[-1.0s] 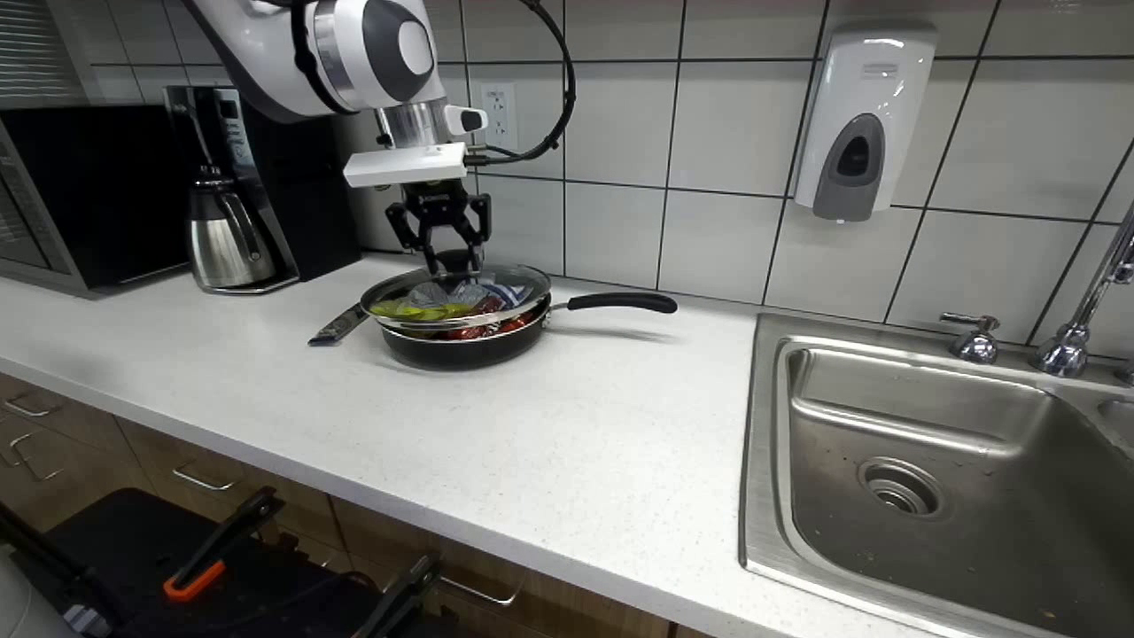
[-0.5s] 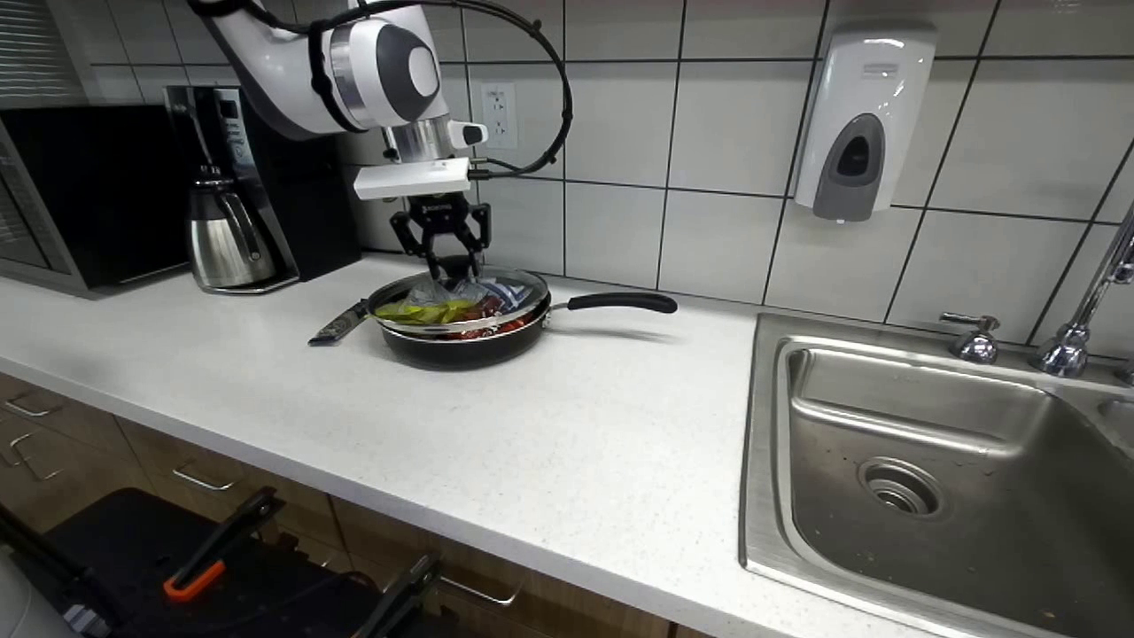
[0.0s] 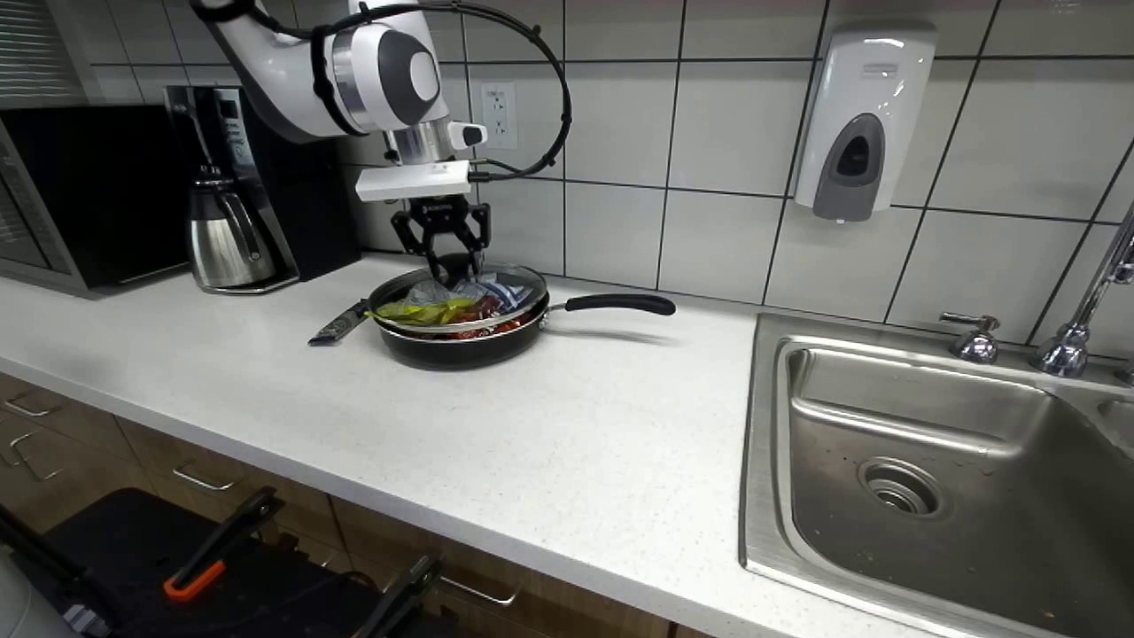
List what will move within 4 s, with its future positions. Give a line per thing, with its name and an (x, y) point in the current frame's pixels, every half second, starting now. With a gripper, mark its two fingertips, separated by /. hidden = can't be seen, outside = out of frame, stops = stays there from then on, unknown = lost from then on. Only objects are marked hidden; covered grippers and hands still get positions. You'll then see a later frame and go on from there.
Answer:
gripper: (475, 272)/(439, 276) (474, 279)/(439, 282) (476, 280)/(437, 284) (473, 277)/(418, 282) (454, 267)/(396, 272) (418, 263)/(355, 269) (397, 264)/(331, 272) (391, 268)/(322, 277) (391, 268)/(322, 277)

